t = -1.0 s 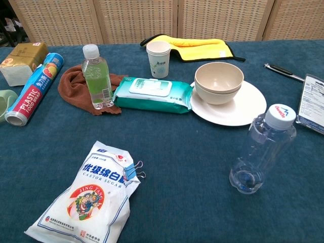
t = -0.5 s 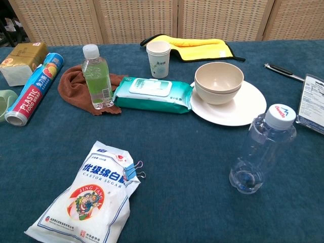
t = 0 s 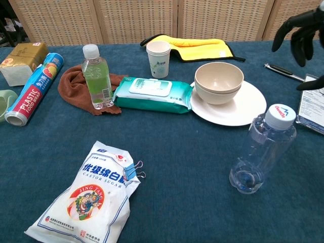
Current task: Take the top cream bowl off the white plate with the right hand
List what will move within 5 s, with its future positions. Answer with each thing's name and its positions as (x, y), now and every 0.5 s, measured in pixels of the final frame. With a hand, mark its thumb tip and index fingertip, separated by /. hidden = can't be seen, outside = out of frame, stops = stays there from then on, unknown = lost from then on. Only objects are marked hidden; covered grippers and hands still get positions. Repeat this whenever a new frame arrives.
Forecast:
cream bowl: (219, 81) (219, 81) (219, 81) (219, 81) (219, 81) (220, 75) (215, 64) (246, 44) (299, 53) (311, 98) (313, 121)
right robot hand: (297, 89)/(273, 51) (255, 93)/(239, 62) (241, 99)/(230, 73) (235, 92)/(230, 79) (230, 93)/(226, 83) (229, 96)/(231, 89) (223, 90)/(228, 84) (261, 71)/(266, 63) (318, 73)/(316, 62) (323, 105)/(306, 88) (322, 119)/(300, 102)

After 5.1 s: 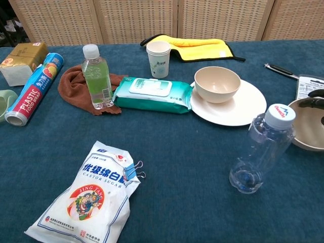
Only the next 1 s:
right robot hand: (321, 121)/(299, 105) (323, 114)/(318, 85) outside

